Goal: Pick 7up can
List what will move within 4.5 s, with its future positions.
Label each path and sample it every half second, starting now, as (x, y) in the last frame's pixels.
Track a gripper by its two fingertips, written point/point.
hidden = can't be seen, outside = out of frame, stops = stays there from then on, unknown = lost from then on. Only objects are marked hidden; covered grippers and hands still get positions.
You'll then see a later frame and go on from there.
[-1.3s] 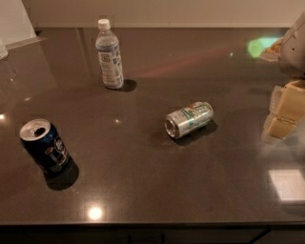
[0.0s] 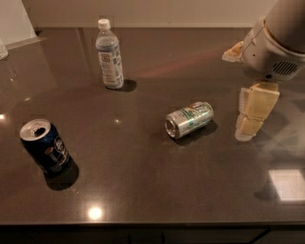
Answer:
silver and green 7up can: (189, 120) (189, 120) (189, 120) (189, 120) (189, 120) (189, 120) (189, 120) (188, 117) (189, 106) (189, 91)
robot gripper: (223, 58)/(242, 139) (206, 63)/(229, 138) (193, 71)/(220, 138) (184, 78)/(215, 140) (179, 83)/(213, 142) (175, 87)/(211, 143) (177, 97)/(203, 139) (180, 104)/(195, 131) (183, 94)/(196, 120) (182, 78)/(197, 105)

